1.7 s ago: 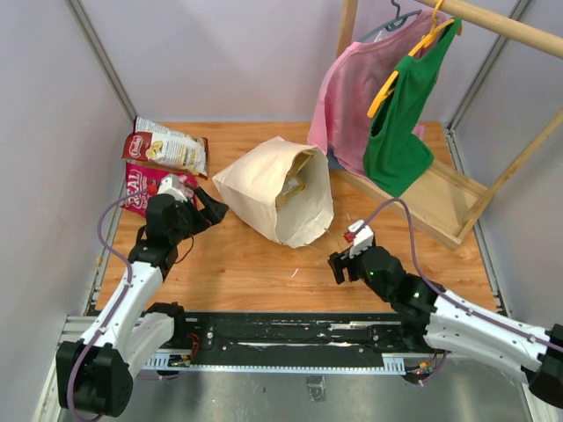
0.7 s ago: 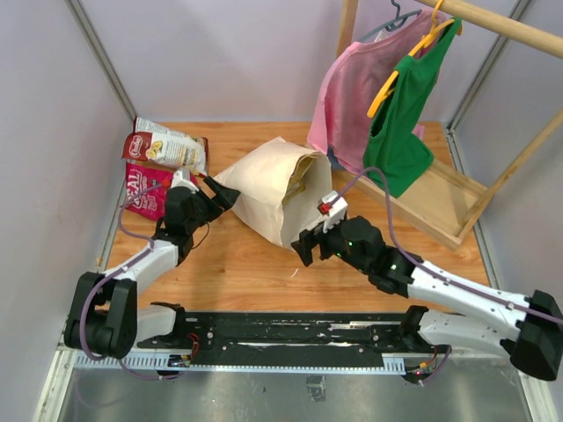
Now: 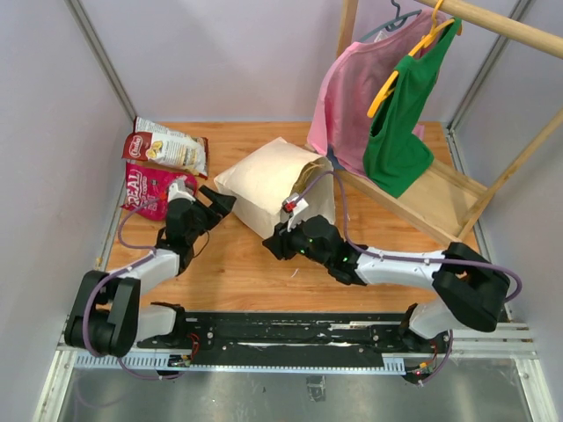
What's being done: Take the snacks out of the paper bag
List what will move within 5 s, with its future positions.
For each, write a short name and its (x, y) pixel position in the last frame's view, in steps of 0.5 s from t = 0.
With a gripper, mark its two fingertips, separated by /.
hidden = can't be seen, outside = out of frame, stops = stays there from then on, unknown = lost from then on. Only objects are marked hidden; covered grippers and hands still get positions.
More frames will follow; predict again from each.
paper bag: (277, 191) (275, 194) (270, 198) (264, 199) (258, 200) (258, 201) (258, 199) (254, 188) stops
gold snack bag: (287, 180) (284, 185) (278, 191) (268, 195) (259, 198) (258, 199) (258, 194) (251, 183) stops
robot's left gripper: (217, 211)/(234, 197) (211, 225)/(226, 207) (209, 227)/(224, 209) (199, 218)/(214, 200) (194, 217)/(210, 199) (192, 217)/(209, 199) (192, 219)/(209, 201) (192, 220)/(209, 202) (194, 218)/(212, 202) (199, 218)/(216, 204) (192, 219)/(212, 206)
robot's right gripper: (263, 241)/(270, 236) (263, 237)/(263, 237) (255, 236)/(256, 236) (230, 223)/(233, 222) (243, 256)/(262, 240) (247, 225)/(262, 217) (243, 203)/(258, 196) (235, 186)/(250, 180) (226, 229)/(250, 215) (237, 223)/(255, 220) (244, 197)/(253, 206)

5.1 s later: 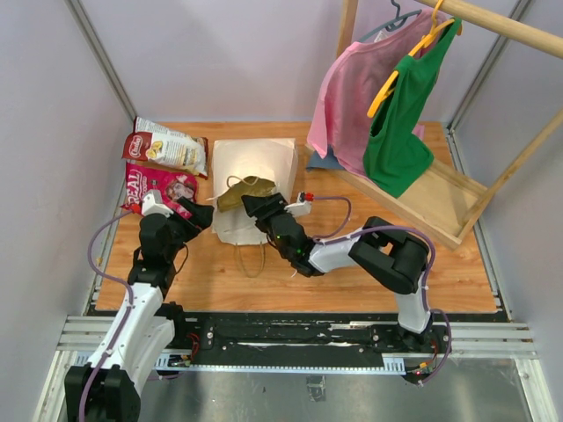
paper bag: (253, 190) (253, 190) (253, 190) (253, 190) (258, 186) (262, 181) (258, 170) stops
gold snack bag: (250, 186) (250, 187) (250, 188) (251, 188) (258, 186) (265, 181) (266, 170) (268, 173) (282, 186) (300, 200) (318, 214)
robot's right gripper: (244, 196)/(253, 206) (246, 201)/(256, 212) (223, 226)/(237, 239) (211, 228)/(223, 240) (231, 208)/(241, 221) (248, 179)/(256, 192) (238, 164)/(245, 174) (254, 187)/(254, 188) (271, 189)/(271, 189) (294, 192)/(294, 193) (320, 189)/(321, 189)

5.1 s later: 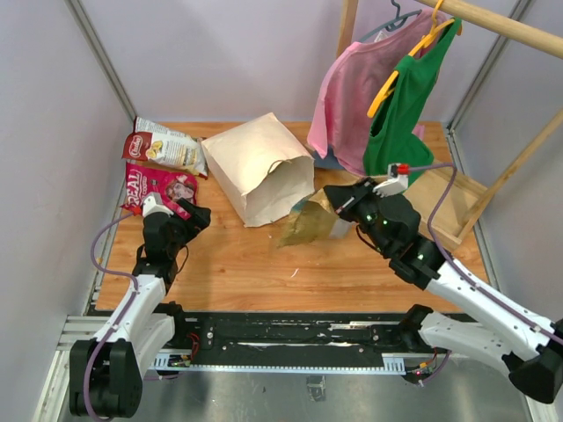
gold snack bag: (320, 216) (344, 208) (346, 203) (354, 229) (355, 231) (357, 236) (359, 242) stops
robot's left gripper: (187, 224)/(207, 209) (187, 223)/(207, 208) (185, 223)/(205, 208) (191, 226)/(211, 212) (204, 229)/(222, 215) (208, 227)/(224, 213) (197, 207)/(215, 191) (198, 207)/(214, 190) (206, 211)/(222, 195) (201, 208)/(219, 193) (201, 208)/(219, 193)
robot's right gripper: (327, 186)/(327, 186) (338, 176)/(339, 176) (347, 202)/(347, 202) (358, 244)/(375, 251) (365, 238)/(393, 245) (365, 227)/(398, 232) (360, 216)/(395, 221) (281, 209)/(305, 215) (252, 195)/(265, 206) (247, 183)/(255, 190) (252, 192)/(252, 192)

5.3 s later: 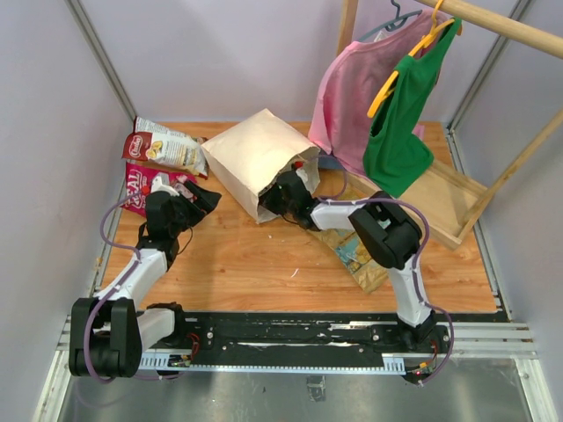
paper bag: (262, 164) (263, 166) (263, 166) (263, 166) (263, 166) (263, 166) (263, 166) (263, 166) (263, 166) (254, 166) (245, 166)
orange snack packet: hidden (274, 204) (294, 214) (337, 198) (353, 222) (361, 232) (356, 222) (355, 227) stops
robot's left gripper: (201, 209)/(219, 194) (201, 208)/(219, 194) (202, 209)/(220, 195) (202, 209)/(220, 195) (203, 209)/(221, 195) (204, 208)/(222, 194) (211, 208)/(229, 197) (259, 210)/(285, 213) (283, 206)/(312, 206) (248, 201)/(274, 193) (231, 193)/(256, 182)
robot's right gripper: (257, 200)/(258, 201) (272, 207)/(272, 207) (292, 205)/(292, 205) (335, 196)/(336, 196) (361, 213)/(361, 213) (362, 224)/(364, 225) (361, 217)/(384, 221) (361, 218)/(386, 223) stops

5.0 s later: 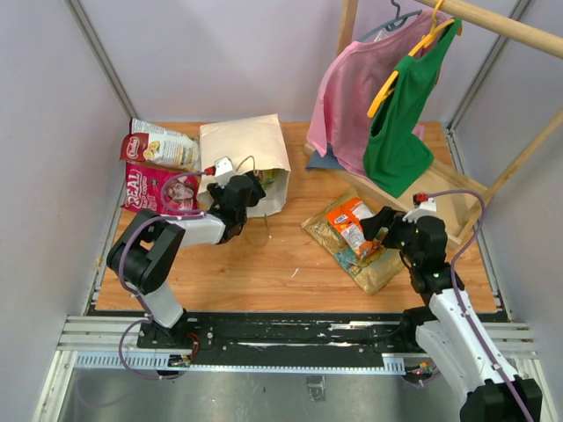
paper bag: (245, 166) (241, 163) (241, 146) (240, 130) (250, 126) (260, 141) (264, 159) (261, 170) (259, 171) stops
green snack packet: (261, 177) (259, 171) (254, 163) (250, 154) (262, 151) (274, 158) (279, 168) (275, 181) (267, 185) (261, 186) (255, 187)
robot's left gripper: (231, 192)/(256, 182) (240, 168)/(266, 158) (238, 152)/(263, 143) (238, 130)/(263, 125) (252, 118)/(276, 120) (276, 146)/(300, 155) (251, 174)/(276, 171) (253, 196)/(276, 186) (248, 205)/(267, 190) (255, 196)/(267, 186) (254, 188)/(260, 183)
robot's right gripper: (362, 220)/(388, 225) (360, 221)/(385, 225) (360, 221)/(385, 224) (358, 221)/(383, 225) (358, 221)/(383, 224) (358, 220)/(383, 224) (354, 223)/(378, 227) stops

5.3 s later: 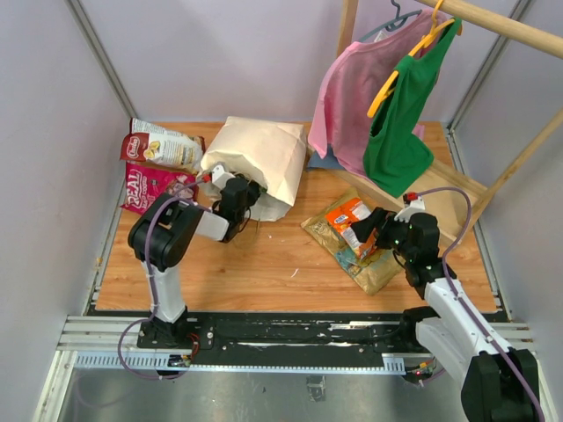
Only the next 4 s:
paper bag: (254, 168) (246, 172) (239, 177) (237, 181) (237, 181) (237, 181) (237, 180) (239, 176) (248, 172)
green snack packet: (251, 187) (235, 198) (223, 208) (222, 216) (223, 218) (223, 219) (226, 219) (232, 216) (249, 210)
robot's left gripper: (253, 185)/(256, 183) (234, 194)/(236, 192) (220, 209)/(222, 208) (221, 224)/(223, 223) (210, 230)/(232, 217) (208, 249)/(229, 235) (220, 250)/(239, 235) (223, 249)/(242, 235) (229, 234)/(245, 224)
robot's right gripper: (353, 224)/(376, 227) (352, 224)/(375, 228) (352, 224)/(375, 228) (295, 239)/(321, 222) (250, 243)/(271, 217) (228, 232)/(247, 207) (232, 205)/(251, 184) (240, 194)/(258, 173) (267, 175)/(285, 156)

